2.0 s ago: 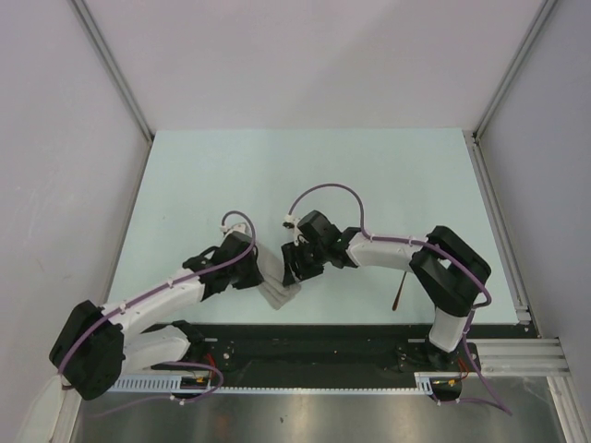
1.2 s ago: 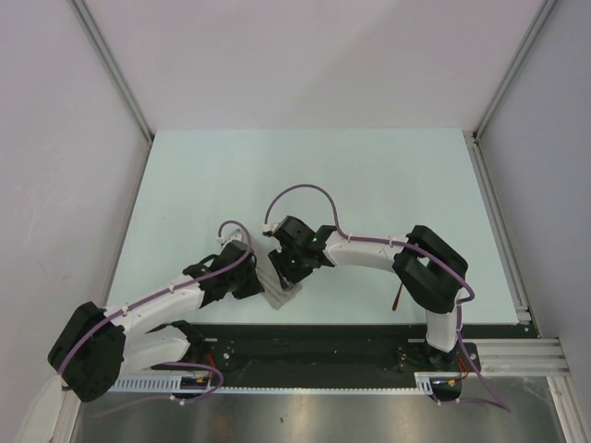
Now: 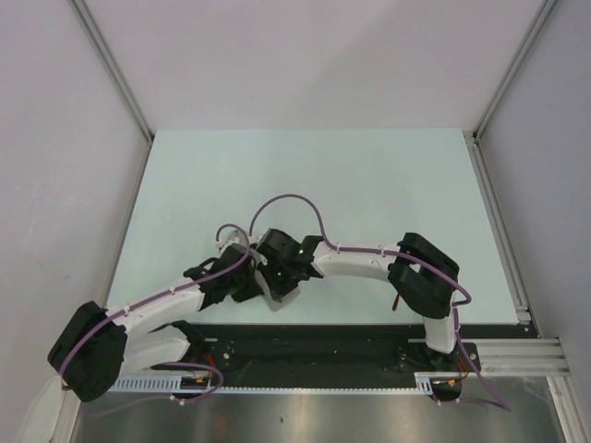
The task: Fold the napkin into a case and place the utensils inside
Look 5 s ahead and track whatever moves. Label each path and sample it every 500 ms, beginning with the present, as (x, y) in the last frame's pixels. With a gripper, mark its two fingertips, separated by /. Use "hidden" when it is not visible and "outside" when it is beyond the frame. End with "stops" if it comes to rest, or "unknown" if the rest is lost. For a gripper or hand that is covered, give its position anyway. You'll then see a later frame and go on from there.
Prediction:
grey cloth napkin: (264, 271) (264, 271) (264, 271) (264, 271) (264, 271) (264, 271) (264, 271) (264, 271) (271, 274) (284, 279) (301, 276)
robot's left gripper: (262, 292)/(262, 292) (256, 267)/(256, 267) (258, 275)/(258, 275) (257, 273)/(257, 273) (242, 256)/(242, 256) (221, 240)/(221, 240) (222, 243)/(222, 243) (221, 245)/(221, 245) (221, 245)/(221, 245) (225, 245)/(225, 245) (250, 247)/(251, 246)
robot's right gripper: (274, 298)/(275, 297) (275, 302)/(276, 301) (275, 299)/(282, 295) (270, 290)/(277, 287) (268, 294)/(278, 287) (256, 288)/(271, 277) (257, 298)/(272, 283) (263, 290)/(267, 286) (269, 285)/(270, 284) (290, 284)/(291, 284) (322, 270)/(325, 272)

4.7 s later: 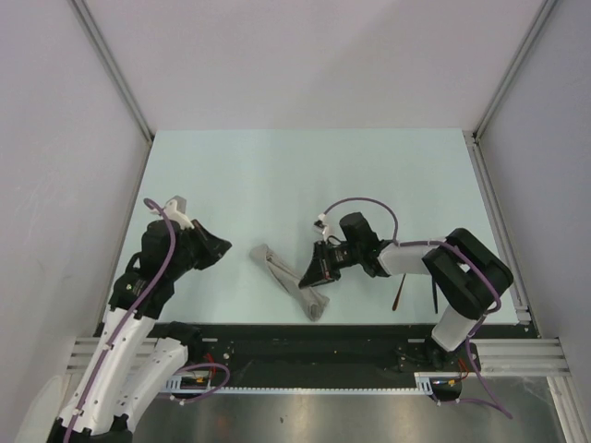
grey cloth napkin: (291, 281) (306, 274) (308, 268) (304, 266) (303, 259) (306, 225) (307, 218) (307, 220) (311, 232) (314, 241) (314, 242)
robot's left gripper: (230, 243)/(230, 243) (263, 251)/(265, 250) (286, 243)/(287, 243) (286, 244)/(286, 243) (281, 228)/(287, 227) (286, 213)/(295, 212) (282, 209)/(291, 211) (271, 221)/(280, 223) (282, 252)/(288, 251) (284, 259)/(294, 258) (283, 254)/(291, 254)
robot's right gripper: (300, 285)/(301, 285) (329, 253)/(336, 256) (314, 273)/(324, 271) (314, 320)/(320, 319) (319, 302)/(325, 303) (334, 224)/(340, 225) (344, 221)/(359, 227) (358, 214)/(381, 223) (368, 222)/(393, 231) (390, 233)/(415, 246) (398, 263)/(417, 272)

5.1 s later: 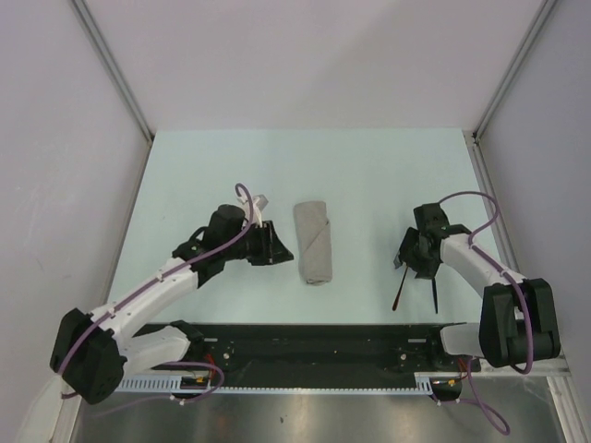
copper fork: (404, 275) (404, 275) (404, 275) (404, 275) (404, 275) (401, 272) (384, 242) (328, 191) (306, 196) (305, 222) (305, 235)
robot's left gripper: (286, 257)/(293, 257) (318, 264)/(319, 264) (317, 275)/(317, 275) (312, 276)/(315, 276) (299, 247)/(305, 247) (293, 256)/(299, 257) (296, 266)/(302, 266) (310, 271)/(311, 271) (308, 278)/(308, 278) stops
robot's right gripper: (398, 267)/(416, 275) (396, 267)/(414, 275) (394, 264)/(412, 272) (393, 267)/(410, 274) (399, 270)/(411, 276) (402, 271)/(402, 271) (388, 236)/(388, 236) (327, 182)/(327, 182) (306, 189)/(306, 189) (304, 213)/(304, 213) (304, 225)/(304, 225)

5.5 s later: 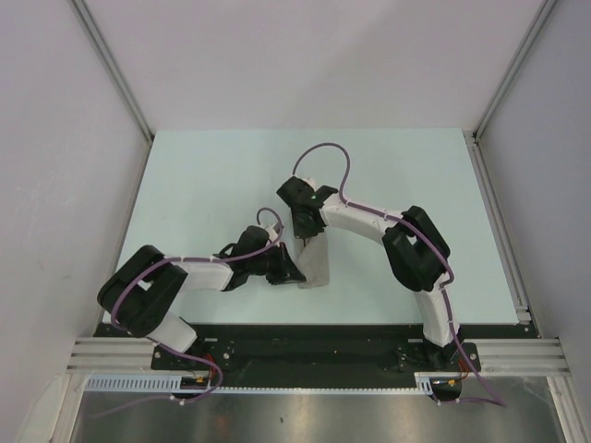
black knife: hidden hidden hidden (433, 278) (431, 277) (430, 276) (397, 252) (354, 220) (315, 194) (313, 209) (311, 225)
robot's right gripper: (304, 237)/(304, 237) (304, 247)/(304, 247) (289, 222)/(305, 220) (410, 250)/(434, 258) (421, 270)/(443, 284) (424, 271)/(436, 279) (406, 265)/(406, 265) (375, 232)/(375, 232) (315, 185)/(315, 185) (308, 199)/(308, 199) (311, 216)/(311, 216)

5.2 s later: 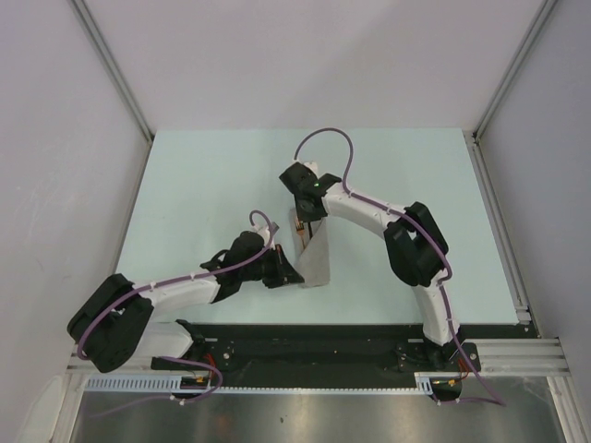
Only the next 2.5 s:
black knife: (310, 230) (312, 244) (312, 248) stops
robot's left gripper: (303, 280)/(303, 280) (303, 280)/(303, 280) (302, 280)/(302, 280) (302, 280)/(302, 280) (299, 279)/(299, 279) (290, 291)/(295, 292)
robot's right gripper: (310, 219)/(310, 219) (312, 234)/(312, 234) (312, 240)/(312, 240) (313, 241)/(313, 241) (296, 222)/(309, 221) (326, 243)/(354, 241)

